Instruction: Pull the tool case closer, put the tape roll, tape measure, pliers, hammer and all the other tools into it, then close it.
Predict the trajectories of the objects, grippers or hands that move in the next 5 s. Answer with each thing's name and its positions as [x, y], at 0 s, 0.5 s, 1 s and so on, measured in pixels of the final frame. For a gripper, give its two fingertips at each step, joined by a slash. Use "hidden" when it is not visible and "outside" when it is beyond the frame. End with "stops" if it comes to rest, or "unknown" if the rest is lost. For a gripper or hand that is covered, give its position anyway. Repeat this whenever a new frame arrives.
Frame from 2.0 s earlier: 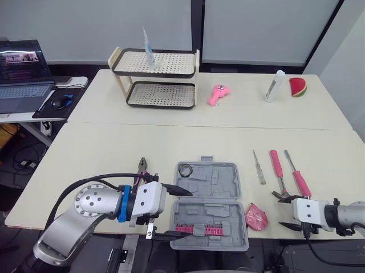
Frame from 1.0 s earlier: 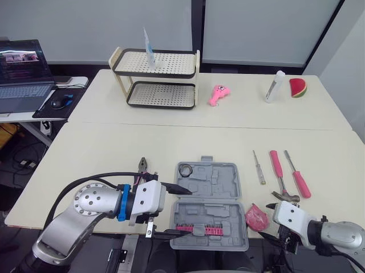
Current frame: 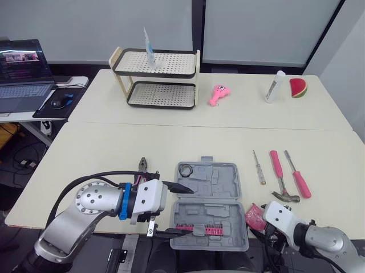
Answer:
pink tape measure: [256, 218] [259, 216] [267, 213] [270, 213] [266, 215] [261, 216] [261, 216] [261, 216] [261, 216] [261, 216] [257, 209]
right gripper: [261, 206]/[249, 229] [263, 206]/[253, 227] [266, 202]/[265, 225] [266, 202]/[270, 226] [261, 202]/[267, 229] [256, 202]/[264, 231] [259, 202]/[265, 231] [261, 202]/[266, 230] [260, 203]/[264, 231] [259, 204]/[262, 228] [255, 199]/[256, 220]

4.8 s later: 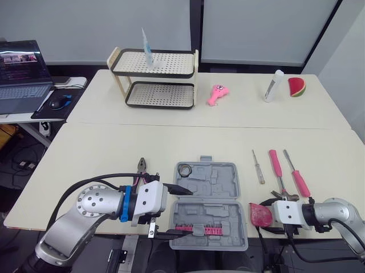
pink tape measure: [261, 216] [250, 200] [240, 185] [229, 170] [225, 170] stops
left gripper: [193, 194]/[193, 233] [187, 185]/[188, 221] [181, 177]/[184, 209] [175, 168]/[180, 197] [175, 168]/[180, 197] [175, 168]/[181, 198] [177, 169]/[183, 198] [176, 166]/[184, 195] [176, 164]/[184, 192] [176, 163]/[183, 192] [161, 156]/[171, 181]
right gripper: [259, 205]/[260, 227] [248, 191]/[250, 211] [237, 176]/[240, 194] [226, 162]/[230, 178] [222, 163]/[227, 178] [219, 159]/[225, 176] [217, 148]/[223, 168] [220, 157]/[222, 168] [221, 157]/[221, 166] [222, 161]/[220, 169] [225, 156]/[222, 164]

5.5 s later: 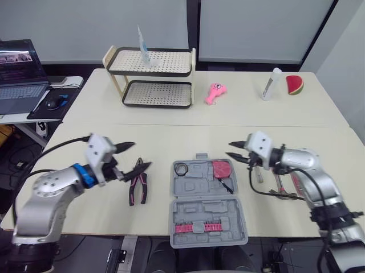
pink and black pliers: [141, 181] [141, 181] [141, 181] [141, 181] [141, 181] [141, 181] [141, 181] [140, 181] [136, 182] [126, 185] [145, 179]
left gripper: [136, 143]/[152, 163] [79, 176]/[103, 183] [74, 198]/[100, 200] [83, 197]/[110, 197] [92, 195]/[119, 193] [107, 185]/[133, 184] [125, 177]/[149, 176] [131, 176]/[150, 174] [127, 175]/[142, 174] [118, 177]/[134, 177] [141, 170]/[151, 177]
right gripper: [228, 144]/[225, 152] [305, 164]/[295, 174] [319, 189]/[300, 205] [286, 176]/[278, 199] [253, 163]/[255, 193] [236, 159]/[242, 191] [230, 162]/[237, 194] [226, 158]/[233, 190] [225, 151]/[228, 181] [229, 140]/[228, 169] [238, 148]/[236, 178]

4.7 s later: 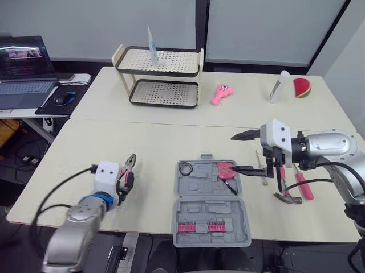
pink and black pliers: [124, 179] [159, 180] [190, 180] [200, 177] [198, 176] [202, 175] [206, 174] [204, 177] [203, 180] [200, 183] [197, 185]
left gripper: [116, 169]/[132, 172] [157, 170]/[164, 181] [193, 171]/[193, 186] [203, 169]/[203, 183] [202, 169]/[202, 183] [186, 167]/[186, 188] [171, 165]/[169, 194] [165, 170]/[163, 199] [159, 174]/[158, 203] [158, 174]/[157, 203] [159, 172]/[159, 200]
right gripper: [230, 139]/[229, 168] [243, 154]/[240, 185] [245, 165]/[241, 197] [214, 167]/[209, 195] [210, 170]/[206, 188] [214, 169]/[212, 183] [218, 168]/[217, 179] [215, 171]/[215, 181] [211, 173]/[212, 183] [209, 171]/[209, 183] [203, 171]/[203, 180]

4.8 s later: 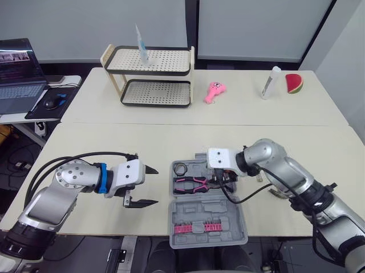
pink tape measure: [223, 169] hidden hidden hidden [223, 169] [223, 169] [225, 168] [228, 166] [229, 165] [229, 163] [230, 160]
pink and black pliers: [197, 185] [197, 185] [197, 185] [197, 185] [197, 185] [199, 185] [202, 183] [204, 179] [205, 177] [205, 175] [206, 172]
grey tool case: [208, 204] [208, 204] [208, 204] [208, 204] [208, 204] [209, 203] [210, 201] [210, 197] [210, 194] [211, 193] [213, 188]
black tape roll: [182, 169] [182, 169] [182, 169] [182, 169] [182, 169] [183, 169] [185, 167] [188, 163] [190, 160] [190, 159] [191, 157]
left gripper: [159, 173]/[159, 201] [160, 171]/[160, 199] [157, 171]/[160, 199] [154, 181]/[157, 201] [159, 193]/[161, 201] [174, 198]/[174, 199] [181, 194]/[181, 195] [183, 188]/[183, 189] [184, 185]/[184, 186] [185, 184]/[185, 185] [186, 181]/[186, 182]
right gripper: [208, 167]/[208, 181] [197, 176]/[197, 178] [197, 177]/[197, 179] [224, 180]/[225, 182] [250, 188]/[250, 190] [243, 195]/[243, 196] [237, 193]/[237, 194] [237, 190]/[237, 191] [237, 189]/[237, 190] [237, 187]/[237, 188] [238, 183]/[238, 184]

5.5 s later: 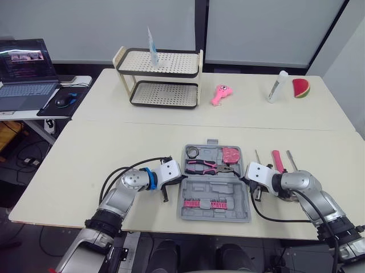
left gripper: [188, 176]/[188, 177] [189, 174]/[189, 175] [189, 174]/[189, 175] [189, 174]/[189, 175] [187, 175]/[187, 176] [166, 177]/[170, 180] [133, 180]/[145, 187] [100, 183]/[119, 193] [129, 171]/[143, 192] [167, 159]/[175, 187] [173, 161]/[180, 189]
right gripper: [239, 179]/[239, 180] [240, 177]/[240, 179] [240, 177]/[240, 179] [240, 177]/[240, 179] [249, 177]/[249, 178] [276, 179]/[272, 182] [310, 182]/[300, 189] [345, 186]/[327, 196] [321, 163]/[305, 181] [270, 154]/[255, 167] [255, 154]/[246, 167]

